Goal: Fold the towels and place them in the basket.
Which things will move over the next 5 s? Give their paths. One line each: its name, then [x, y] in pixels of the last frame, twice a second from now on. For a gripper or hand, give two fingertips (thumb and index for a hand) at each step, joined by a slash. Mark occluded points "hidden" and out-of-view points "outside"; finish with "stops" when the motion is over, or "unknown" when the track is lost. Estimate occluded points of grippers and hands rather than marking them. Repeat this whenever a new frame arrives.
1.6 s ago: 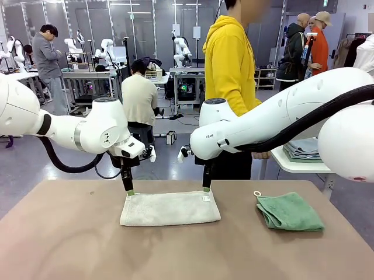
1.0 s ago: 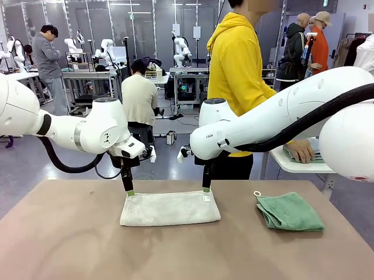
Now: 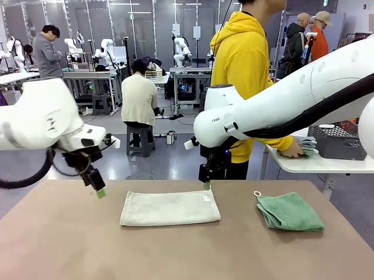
robot's left gripper: [102, 196]/[91, 184] [85, 214]/[68, 200] [83, 213]/[66, 199] [83, 211]/[67, 198] [81, 198]/[66, 185] stops
robot's right gripper: [223, 177]/[208, 187] [224, 187]/[204, 193] [223, 189]/[202, 193] [223, 190]/[202, 194] [227, 197]/[206, 199] [225, 202]/[203, 204] [223, 203]/[202, 204] [219, 207]/[206, 208] [215, 206]/[207, 206] [211, 205]/[210, 205] [217, 198]/[216, 198]

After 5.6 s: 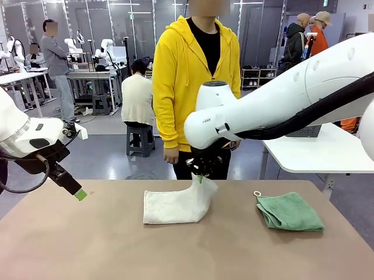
white towel: [179, 202] [171, 205] [169, 206] stops
hand on the right: [231, 148]/[233, 150] [235, 154]/[236, 158] [242, 155]/[243, 160] [242, 158]/[242, 162] [232, 161]/[232, 165] [227, 162]/[228, 165] [226, 162]/[227, 165] [229, 161]/[229, 164] [230, 160]/[231, 164] stops
robot's right gripper: [204, 181]/[202, 181] [182, 184]/[180, 184] [167, 192]/[166, 192] [162, 199]/[156, 199] [167, 198]/[143, 197] [166, 195]/[143, 193] [168, 195]/[145, 192] [168, 195]/[144, 192] [168, 195]/[144, 192] [174, 187]/[151, 185] [199, 179]/[178, 174]

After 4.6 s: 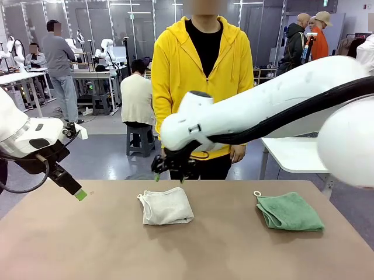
white towel: [167, 207] [167, 207] [167, 207] [167, 207] [167, 207] [167, 207] [165, 207] [162, 206] [162, 206] [164, 203] [195, 193]
robot's right gripper: [179, 183]/[156, 180] [201, 182]/[181, 176] [204, 195]/[186, 183] [198, 203]/[182, 188] [194, 208]/[180, 192] [188, 208]/[176, 192] [180, 205]/[174, 197] [177, 202]/[175, 200] [176, 202]/[175, 201] [178, 194]/[177, 194] [202, 168]/[201, 167]

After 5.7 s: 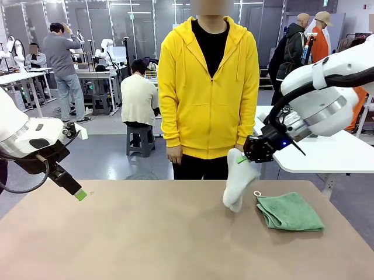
white towel: [239, 180] [257, 188] [270, 195] [280, 200] [286, 207] [286, 209] [286, 209] [286, 209] [286, 209] [286, 209] [279, 199]
green towel: [289, 212] [289, 212] [289, 212] [289, 212] [290, 213] [290, 213] [290, 213] [290, 213] [290, 213] [290, 213] [280, 204]
hand on the left: [181, 162]/[177, 164] [188, 161]/[184, 163] [185, 162]/[182, 164] [176, 164]/[173, 166] [162, 170]/[158, 171] [161, 172]/[157, 173] [164, 173]/[160, 174] [175, 175]/[171, 176] [186, 176]/[182, 177] [186, 171]/[183, 172] [182, 169]/[179, 170]
hand on the right: [235, 155]/[237, 159] [241, 156]/[242, 161] [238, 157]/[239, 162] [230, 158]/[231, 163] [218, 160]/[220, 164] [219, 163]/[220, 167] [224, 166]/[225, 169] [235, 169]/[237, 173] [247, 173]/[248, 176] [302, 191]/[306, 199] [281, 183]/[289, 184]
robot's right gripper: [238, 163]/[237, 162] [258, 170]/[257, 170] [276, 179]/[275, 179] [291, 188]/[290, 188] [307, 204]/[297, 201] [313, 202]/[297, 199] [319, 188]/[297, 187] [319, 188]/[297, 187] [319, 188]/[297, 187] [319, 188]/[297, 187] [322, 175]/[301, 173]

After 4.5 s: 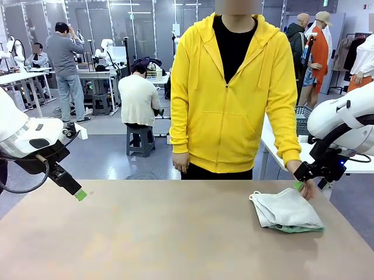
white towel: [286, 209] [279, 199] [274, 150] [297, 107] [299, 114] stops
green towel: [290, 213] [280, 204] [275, 154] [297, 109] hidden hidden hidden hidden hidden hidden hidden
hand on the left: [186, 171]/[183, 172] [182, 169]/[179, 170] [178, 177]/[174, 179] [209, 176]/[204, 179] [231, 162]/[226, 165] [244, 159]/[237, 163] [252, 157]/[244, 161] [250, 160]/[242, 164] [247, 163]/[238, 167] [248, 158]/[239, 162] [246, 152]/[238, 156]
hand on the right: [302, 191]/[306, 199] [281, 183]/[289, 184] [271, 136]/[279, 136] [280, 102]/[287, 99] [283, 105]/[289, 107] [278, 103]/[283, 103] [268, 106]/[273, 106] [259, 113]/[264, 113] outside outside outside
robot's left gripper: [82, 197]/[68, 184] [78, 192]/[63, 180] [40, 157]/[32, 158] outside outside outside outside outside stops
robot's right gripper: [319, 188]/[297, 187] [322, 175]/[301, 173] [351, 154]/[333, 145] outside outside outside outside [373, 182]/outside stops

